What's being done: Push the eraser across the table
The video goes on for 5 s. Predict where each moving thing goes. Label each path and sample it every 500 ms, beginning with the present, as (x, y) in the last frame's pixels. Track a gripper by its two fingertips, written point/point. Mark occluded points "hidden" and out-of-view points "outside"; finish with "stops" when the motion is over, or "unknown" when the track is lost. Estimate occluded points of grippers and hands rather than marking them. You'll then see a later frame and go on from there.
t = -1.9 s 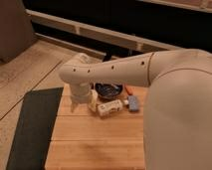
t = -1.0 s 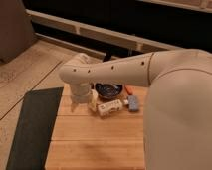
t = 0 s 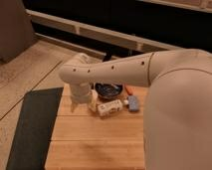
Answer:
robot's right gripper: (75, 112)/(96, 110) (82, 112)/(89, 111) (86, 109)/(87, 109) (91, 89)/(93, 89) (89, 86)/(90, 85) (94, 83)/(95, 83) (93, 76)/(94, 75) (93, 79)/(94, 78) (91, 82)/(92, 82) (92, 83)/(93, 83) (91, 87)/(92, 87)

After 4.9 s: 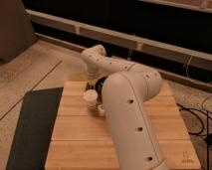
small black eraser: (89, 87) hidden hidden (93, 86) (95, 84) (95, 84) (95, 84) (95, 84) hidden hidden hidden
robot's right gripper: (92, 87)/(93, 86) (88, 91)/(89, 91) (90, 93)/(91, 92) (92, 87)/(93, 87) (98, 78)/(99, 78) (96, 72)/(97, 71) (87, 75)/(88, 75) (86, 77)/(87, 76) (83, 83)/(84, 82) (88, 88)/(89, 88) (91, 91)/(92, 91)

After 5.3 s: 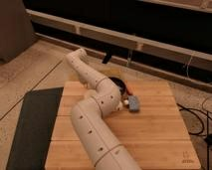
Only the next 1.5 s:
robot's right gripper: (91, 91)/(92, 91) (92, 89)/(93, 88) (96, 90)/(97, 89) (97, 87)/(98, 87)

